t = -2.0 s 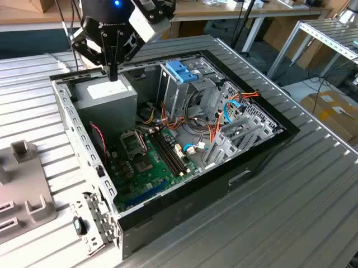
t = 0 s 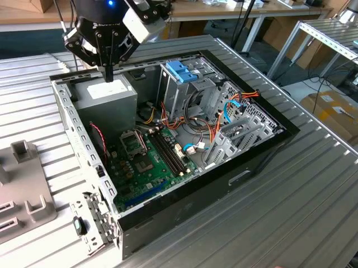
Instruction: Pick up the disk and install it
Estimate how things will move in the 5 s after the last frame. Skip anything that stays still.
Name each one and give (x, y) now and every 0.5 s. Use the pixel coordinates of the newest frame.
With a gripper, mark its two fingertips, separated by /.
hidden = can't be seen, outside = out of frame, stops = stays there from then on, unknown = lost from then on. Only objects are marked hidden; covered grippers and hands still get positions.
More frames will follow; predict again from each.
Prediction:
gripper: (111, 81)/(111, 81) (107, 82)/(107, 82) (102, 83)/(102, 83) (98, 84)/(97, 85) (94, 85)/(93, 85) (90, 86)/(89, 86) (84, 87)/(84, 88) (77, 89)/(77, 89) (73, 90)/(73, 90) (71, 91)/(70, 91) (68, 91)/(67, 91)

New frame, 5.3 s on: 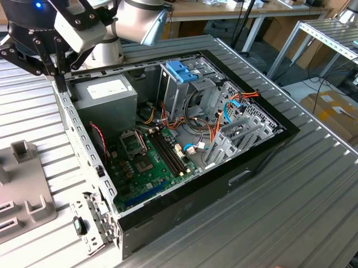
gripper: (66, 92)/(65, 92) (62, 93)/(62, 93) (60, 93)/(59, 93) (56, 94)/(56, 94) (49, 96)/(49, 96) (42, 98)/(41, 98) (35, 100)/(34, 100) (27, 100)/(26, 100) stops

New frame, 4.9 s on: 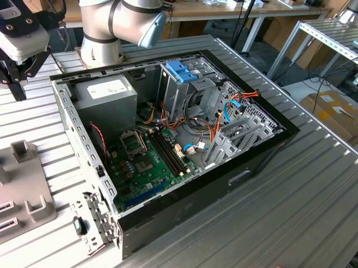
gripper: (25, 101)/(25, 101) (25, 101)/(25, 101) (20, 102)/(20, 102) (9, 105)/(9, 105) outside outside outside outside outside outside outside

